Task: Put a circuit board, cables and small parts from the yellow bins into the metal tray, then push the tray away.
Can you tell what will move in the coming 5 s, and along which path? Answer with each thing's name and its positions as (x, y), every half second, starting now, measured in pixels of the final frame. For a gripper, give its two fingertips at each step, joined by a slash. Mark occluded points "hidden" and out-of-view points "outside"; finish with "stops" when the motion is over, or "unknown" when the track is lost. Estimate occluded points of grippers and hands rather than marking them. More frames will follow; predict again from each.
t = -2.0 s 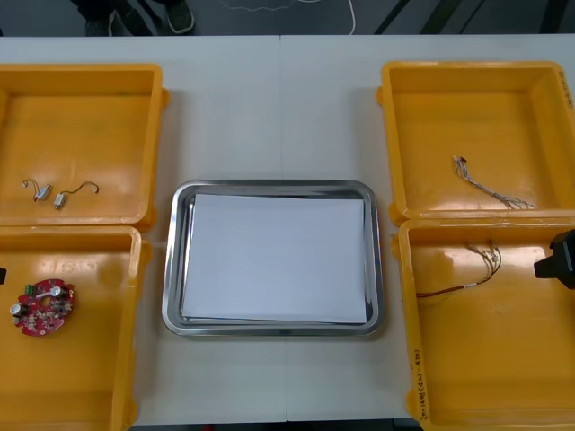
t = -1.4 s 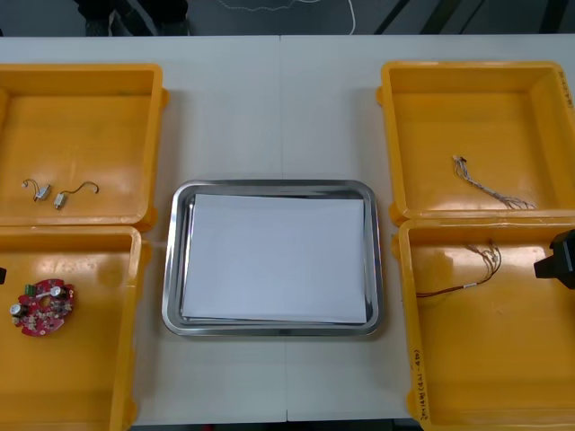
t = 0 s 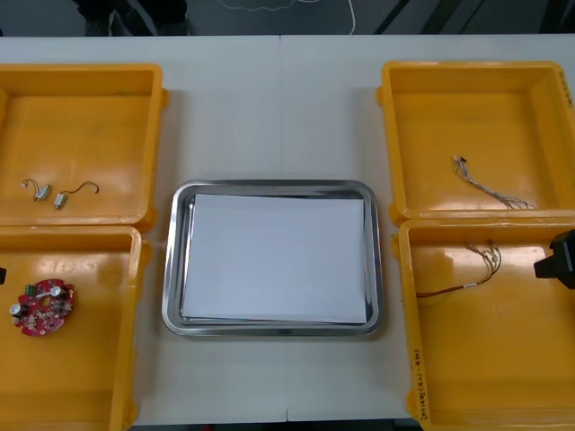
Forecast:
robot's left gripper: (7, 276)/outside (7, 276)/outside (7, 276)/outside (7, 276)/outside (7, 275)/outside (15, 261)/outside (36, 257)/(6, 260) (34, 264)/(4, 268) (37, 259)/(7, 263) (43, 270)/(14, 274) (39, 280)/(9, 283)
robot's right gripper: (530, 273)/(564, 275) (530, 273)/(564, 275) (530, 273)/(564, 275) (530, 273)/(564, 275) (530, 273)/(564, 275) (531, 274)/(564, 276) (542, 287)/outside (535, 282)/(558, 259) (508, 270)/(519, 239) (494, 268)/(499, 236) (480, 279)/(481, 247)

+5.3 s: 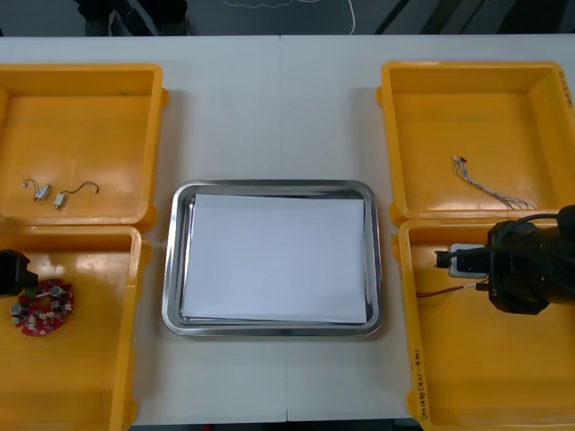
red circuit board: (42, 308) (42, 308) (40, 309) (29, 309) (9, 303) (9, 291) (58, 274) (124, 264) (182, 260) (209, 275) (213, 286)
red, black and yellow cable: (468, 277) (468, 277) (468, 277) (468, 277) (468, 277) (468, 277) (467, 277) (467, 278) (476, 284) (491, 284) (496, 281)
robot's left gripper: (40, 280)/(11, 284) (45, 284)/(19, 287) (36, 286)/(33, 286) (28, 286)/(25, 286) (2, 274)/outside outside (55, 243)/(51, 243) (119, 232)/(115, 232) (177, 228)/(173, 228) (204, 250)/(201, 250) (212, 258)/(209, 258)
robot's right gripper: (473, 287)/(473, 255) (465, 300)/(463, 269) (465, 311)/(462, 280) (464, 313)/(460, 283) (460, 316)/(457, 286) (460, 314)/(456, 285) (456, 304)/(453, 283) (455, 294)/(455, 293) (458, 294)/(458, 293) (491, 289)/(491, 288) (500, 293)/(501, 292)

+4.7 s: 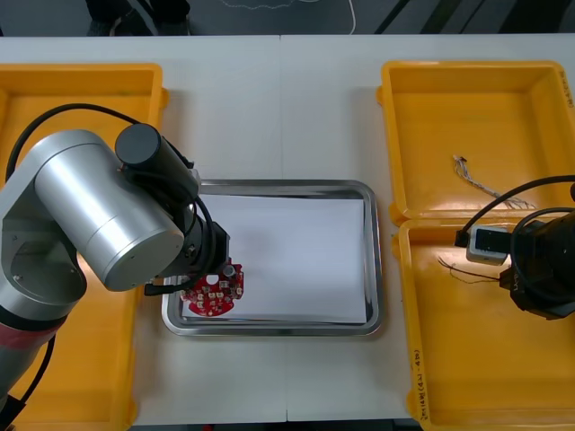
red, black and yellow cable: (499, 281) (495, 282) (491, 282) (484, 280) (473, 275) (468, 273) (465, 270) (449, 265) (411, 260) (368, 264) (337, 279)
robot's left gripper: (204, 261)/(200, 261) (215, 255)/(211, 255) (216, 254)/(212, 254) (210, 266)/(207, 266) (216, 270)/(200, 269) (222, 268)/(193, 267) (201, 248)/(169, 248) (190, 214)/(157, 217) (132, 183)/(98, 190) (60, 161)/(25, 172) (28, 155)/outside
robot's right gripper: (498, 286)/(499, 285) (502, 301)/(502, 300) (490, 295)/(491, 295) (475, 286)/(476, 285) (464, 281)/(465, 280) (458, 279)/(459, 279) (457, 273)/(458, 272) (444, 271)/(445, 271) (397, 261)/(397, 260) (357, 267)/(358, 266) (324, 279)/(324, 279)

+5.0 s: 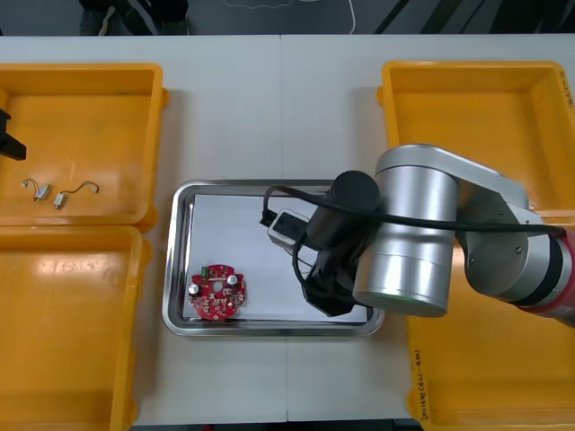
red, black and yellow cable: (337, 279) hidden hidden hidden (308, 285) stops
small silver part with wire: (40, 190) (40, 190) (40, 190) (40, 190) (40, 190) (40, 190) (40, 190) (40, 190) hidden hidden (29, 185)
robot's left gripper: (28, 155)/outside (30, 139)/outside (37, 147)/(8, 146) (43, 166)/(15, 164) (53, 186)/(26, 184) (57, 185)/(31, 183) (57, 185)/(31, 183) (55, 193)/(30, 192) (58, 193)/(34, 191) (61, 192)/(41, 190) (51, 190)/(46, 190)
robot's right gripper: (324, 279)/(324, 279) (304, 288)/(305, 287) (299, 295)/(299, 294) (296, 298)/(301, 282) (308, 294)/(317, 268) (321, 246)/(336, 223) (352, 185)/(374, 166) (416, 152)/(441, 140) (476, 148)/(500, 134) (489, 139)/(512, 126) (488, 153)/(511, 142)

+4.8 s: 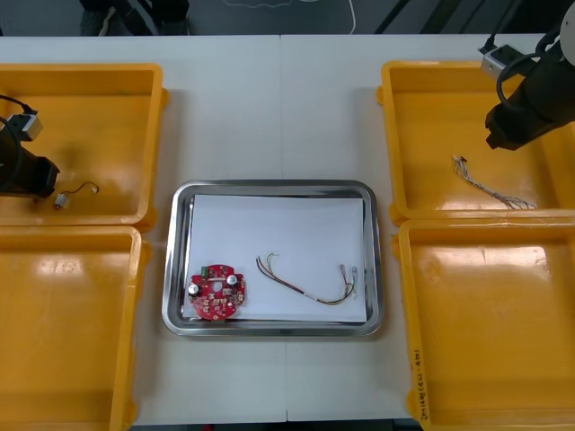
small silver part with wire: (39, 191) (14, 175) hidden hidden (77, 152) hidden hidden hidden (213, 216) (212, 223) (211, 230)
grey cable bundle: (490, 188) (490, 188) (490, 188) (490, 188) (490, 188) (490, 188) (490, 188) (493, 188) (498, 187) (476, 177) (455, 167)
robot's left gripper: (53, 191)/(48, 191) (32, 173)/(26, 173) outside outside (55, 142)/(48, 142) (146, 161)/(139, 161) (201, 193)/(195, 192) (217, 215)/(212, 214) (223, 217)/(218, 216) (219, 227)/(214, 226) (230, 230)/(203, 226)
robot's right gripper: (488, 146)/(510, 133) (484, 163)/(506, 152) (480, 173)/(501, 163) (478, 182)/(499, 173) (470, 189)/(490, 181) (468, 193)/(489, 185) (470, 193)/(485, 188) (477, 190)/(477, 190) (480, 190)/(481, 190) (470, 170)/(470, 170) (447, 160)/(447, 160)

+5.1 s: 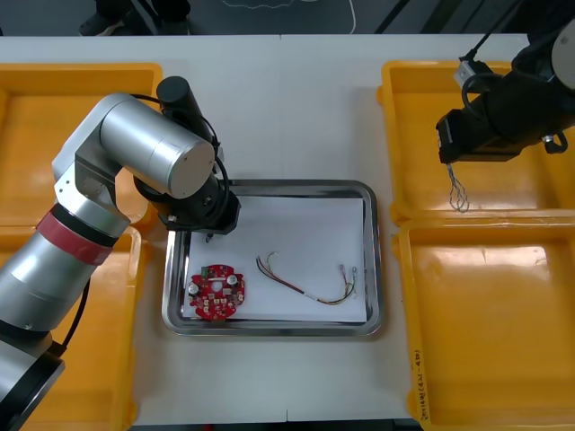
grey cable bundle: (451, 165) (435, 171) (419, 177) (403, 183) (359, 196) (332, 209) (328, 218) (326, 227) (325, 236) stops
robot's left gripper: (230, 229)/(203, 226) (226, 226)/(198, 222) (223, 185)/(192, 181) (204, 147)/(171, 143) (135, 117)/(101, 116) (75, 112)/(39, 115) (42, 134)/(6, 141) (41, 146)/(9, 148) (62, 154)/(32, 154) (62, 173)/(34, 171) (67, 190)/(40, 188)
robot's right gripper: (440, 162)/(440, 162) (417, 171)/(418, 171) (408, 169)/(408, 169) (391, 182)/(392, 182) (347, 189)/(348, 189) (318, 201)/(318, 200) (310, 208)/(310, 208) (312, 227)/(312, 226) (314, 233)/(314, 232) (315, 233)/(315, 231) (313, 242)/(317, 215)

